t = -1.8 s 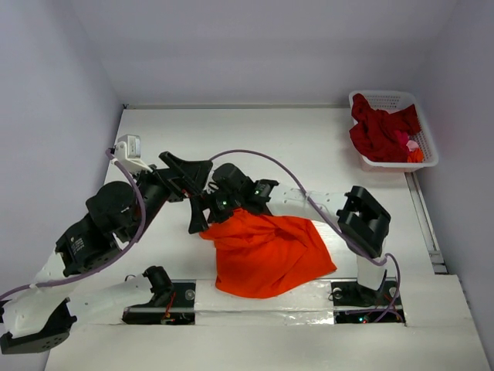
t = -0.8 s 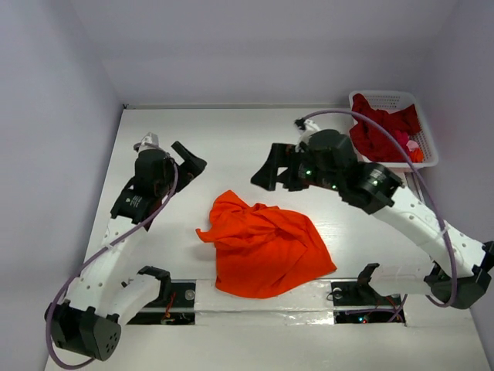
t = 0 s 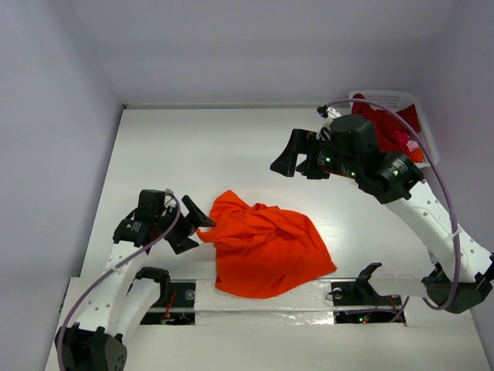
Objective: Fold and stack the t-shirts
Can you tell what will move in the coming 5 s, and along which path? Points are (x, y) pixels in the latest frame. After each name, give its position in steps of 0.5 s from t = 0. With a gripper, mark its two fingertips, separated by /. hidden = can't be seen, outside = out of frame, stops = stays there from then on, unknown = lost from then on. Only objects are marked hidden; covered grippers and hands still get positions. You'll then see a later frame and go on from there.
orange t-shirt: (264, 247) (264, 247) (264, 247) (264, 247) (264, 247) (263, 245) (244, 231) (236, 224) (231, 221) (226, 217) (224, 215)
robot's left gripper: (198, 242)/(215, 223) (196, 238)/(209, 221) (195, 235)/(205, 222) (197, 233)/(203, 226) (199, 232)/(200, 230) (194, 194)/(195, 192) (164, 159)/(165, 158) (157, 147)/(158, 146) (152, 145)/(153, 144) (144, 138)/(145, 137) (145, 138)/(146, 137)
robot's right gripper: (271, 165)/(295, 167) (272, 167)/(295, 168) (272, 168)/(295, 168) (272, 167)/(295, 168) (277, 169)/(299, 171) (285, 194)/(309, 197) (285, 205)/(309, 208) (276, 197)/(297, 204) (283, 195)/(301, 207) (280, 192)/(297, 203) (280, 193)/(297, 203)

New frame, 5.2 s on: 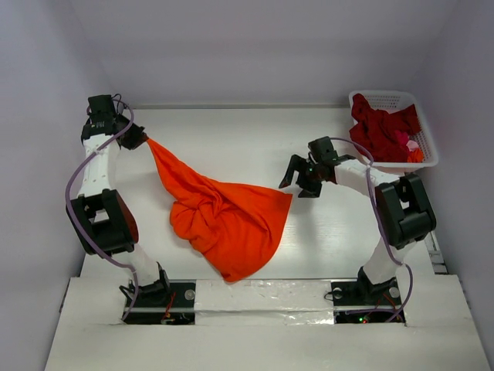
orange t-shirt: (224, 215) (224, 215) (224, 215) (224, 215) (224, 209) (225, 193) (226, 178) (232, 149) (249, 150) (254, 162) (239, 155)
robot's left gripper: (146, 138)/(147, 137) (146, 138)/(147, 137) (146, 138)/(147, 137) (146, 138)/(147, 137) (147, 138)/(147, 137) (148, 138)/(149, 136) (152, 128)/(153, 126) (146, 91)/(147, 90) (151, 88)/(152, 87) (156, 95)/(157, 96) (150, 64)/(150, 63)
robot's right gripper: (280, 187)/(298, 196) (280, 188)/(298, 195) (276, 188)/(292, 195) (280, 193)/(289, 197) (286, 198)/(287, 198) (288, 197)/(288, 197) (283, 133)/(283, 133) (293, 94)/(293, 94) (339, 94)/(339, 94) (400, 126)/(400, 126) (332, 72)/(332, 72)

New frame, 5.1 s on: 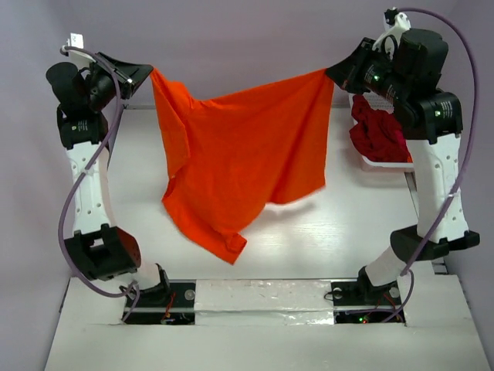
orange t-shirt: (236, 154) (244, 118) (284, 206) (247, 213) (246, 186) (244, 185) (250, 179) stops
robot's left gripper: (150, 66)/(151, 64) (149, 81)/(150, 81) (161, 133)/(162, 135) (161, 95)/(162, 94) (169, 111)/(170, 109) (173, 114)/(173, 112) (179, 121)/(180, 120) (183, 121)/(184, 119) (185, 121)/(186, 120) (185, 123)/(186, 122) (180, 125)/(182, 123)
robot's right gripper: (329, 68)/(329, 68) (359, 96)/(359, 96) (429, 172)/(429, 172) (347, 143)/(347, 143) (316, 132)/(316, 132) (298, 133)/(298, 133) (303, 105)/(303, 105) (300, 106)/(300, 106) (301, 107)/(301, 107) (313, 107)/(313, 107) (308, 118)/(308, 118)

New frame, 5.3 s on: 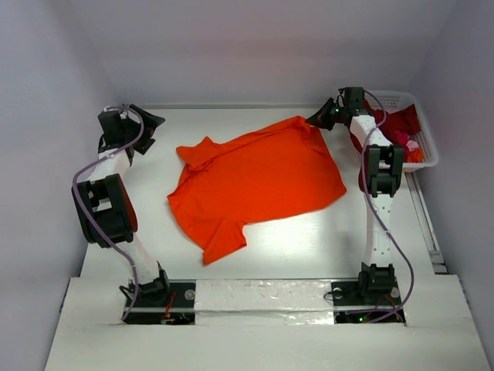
orange t-shirt: (253, 181) (253, 181) (253, 181) (253, 181) (253, 181) (253, 180) (249, 178) (247, 178) (244, 179) stops
robot's left gripper: (155, 139)/(165, 119) (188, 146)/(196, 136) (184, 165)/(194, 155) (189, 172)/(195, 166) (194, 172)/(196, 170) (190, 158)/(191, 157) (167, 152)/(168, 151) (165, 150)/(166, 148) (152, 153)/(153, 151) (162, 145)/(169, 131) (180, 146)/(189, 137)

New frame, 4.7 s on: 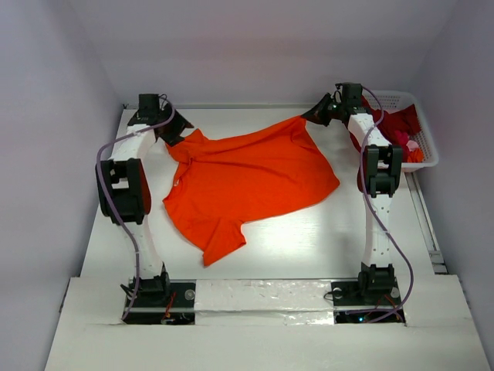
orange t-shirt: (243, 179) (243, 179) (243, 179) (242, 179) (237, 179) (231, 178) (231, 180) stops
robot's left gripper: (183, 138)/(191, 127) (177, 152)/(186, 143) (186, 154)/(193, 147) (192, 154)/(193, 153) (178, 155)/(179, 154) (139, 152)/(140, 151) (136, 168)/(149, 148) (158, 145)/(160, 144) (193, 185)/(194, 184) (210, 196)/(212, 196) (219, 209)/(220, 208)
robot's right gripper: (302, 117)/(302, 117) (302, 117)/(302, 117) (302, 117)/(302, 117) (302, 117)/(302, 117) (302, 117)/(302, 117) (303, 114)/(303, 114) (298, 110)/(309, 123) (301, 99)/(301, 99) (284, 155)/(284, 155) (278, 186)/(278, 186) (275, 205)/(275, 205)

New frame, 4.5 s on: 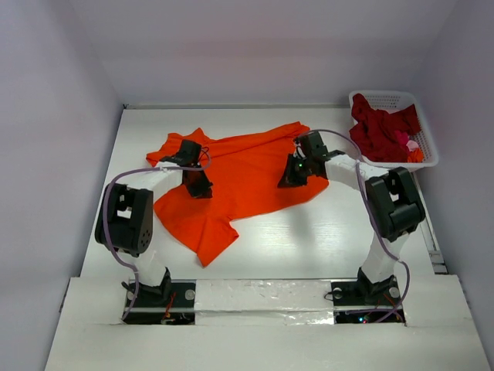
orange t-shirt: (231, 182) (231, 182) (231, 183) (232, 187) (234, 202) (235, 211) stops
robot's left gripper: (210, 196)/(212, 196) (219, 209)/(220, 208) (219, 210)/(221, 209) (219, 211)/(220, 210) (217, 230)/(219, 229) (215, 233)/(217, 232) (202, 164)/(205, 162) (190, 150)/(192, 149) (178, 149)/(180, 148) stops
robot's right gripper: (278, 186)/(278, 186) (275, 205)/(275, 205) (280, 178)/(280, 178) (278, 195)/(278, 195) (279, 231)/(279, 231) (291, 241)/(291, 241) (301, 164)/(310, 167) (309, 154)/(322, 160) (315, 152)/(328, 159) (314, 156)/(326, 163) (319, 165)/(331, 172)

